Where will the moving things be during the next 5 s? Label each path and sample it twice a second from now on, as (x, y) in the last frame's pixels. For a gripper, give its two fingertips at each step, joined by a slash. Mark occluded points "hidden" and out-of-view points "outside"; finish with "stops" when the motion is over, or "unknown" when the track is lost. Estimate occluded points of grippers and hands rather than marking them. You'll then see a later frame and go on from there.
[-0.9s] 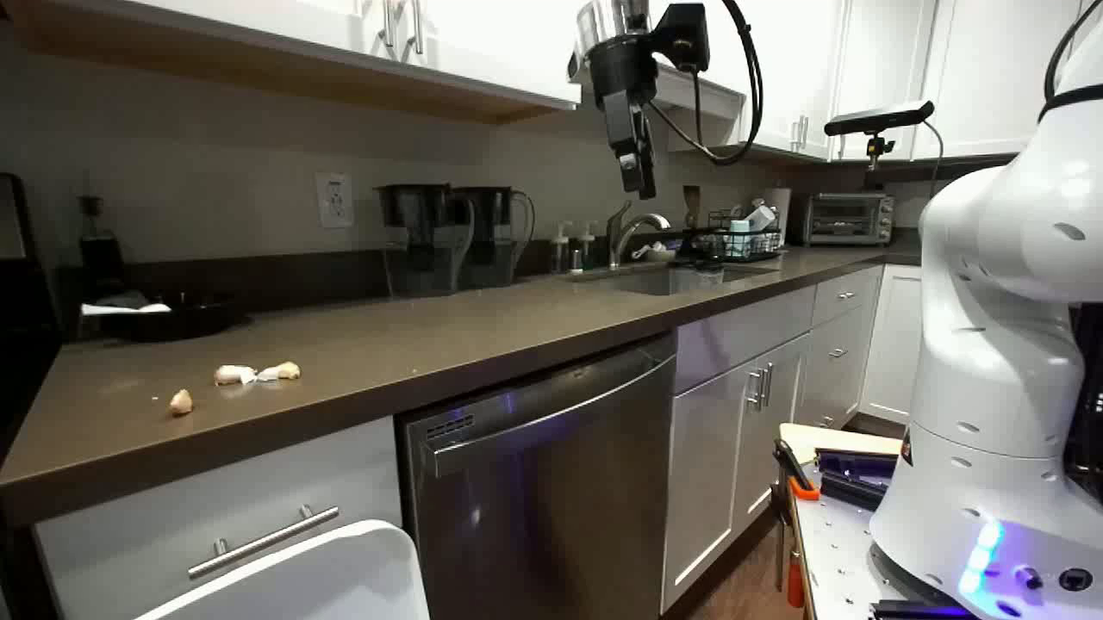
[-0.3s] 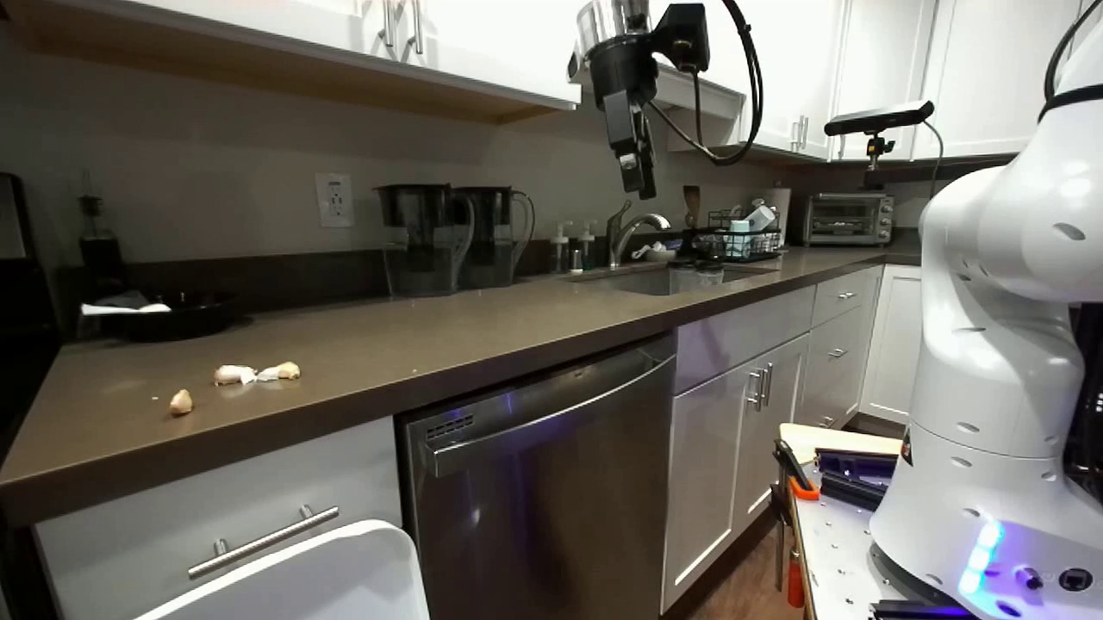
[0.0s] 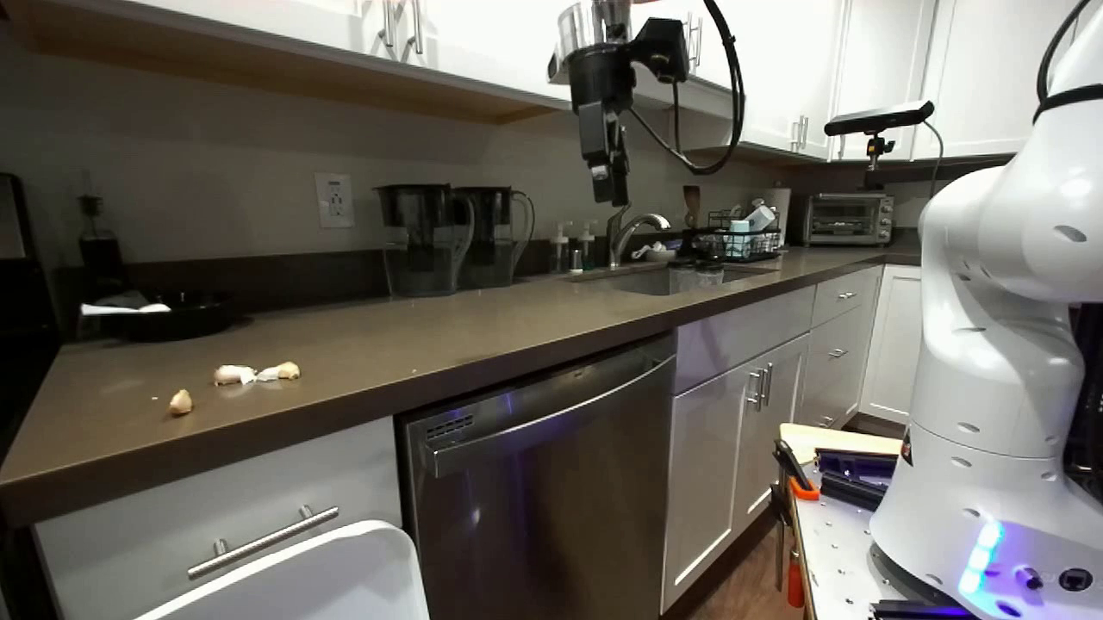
black robot gripper: (603, 201)/(620, 205) (490, 244)/(514, 240) (391, 255)/(419, 248) (321, 298)/(349, 286) (267, 346)/(296, 329) (249, 383)/(281, 365) (255, 385)/(290, 369) (259, 383)/(289, 370) (263, 379)/(284, 369) (267, 376)/(279, 369) (294, 377)/(302, 370)

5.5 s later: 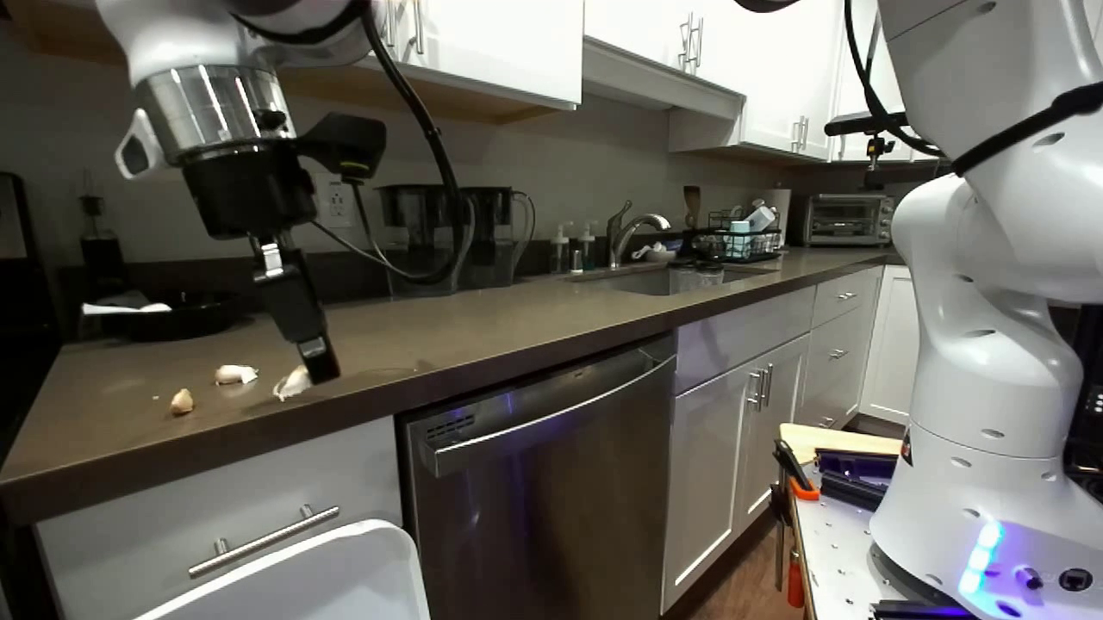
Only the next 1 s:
garlic clove with papery skin: (298, 381) (314, 420) (324, 444)
black robot gripper: (324, 379)/(327, 372) (342, 418)/(345, 409) (353, 441)/(355, 431)

